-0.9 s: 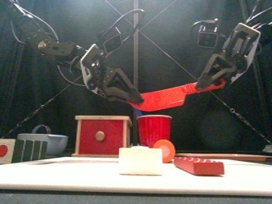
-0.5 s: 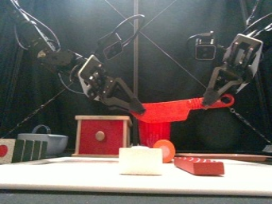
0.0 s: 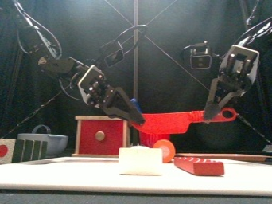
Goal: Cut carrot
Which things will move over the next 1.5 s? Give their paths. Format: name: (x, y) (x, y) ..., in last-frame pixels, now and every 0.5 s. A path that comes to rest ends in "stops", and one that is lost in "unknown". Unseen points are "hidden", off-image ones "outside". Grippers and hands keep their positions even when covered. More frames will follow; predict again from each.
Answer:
red plastic knife: (180, 121) (180, 129) (180, 134) (180, 139)
robot's left gripper: (130, 109) (128, 114) (127, 115) (125, 119)
robot's right gripper: (213, 108) (211, 118) (210, 115) (211, 121)

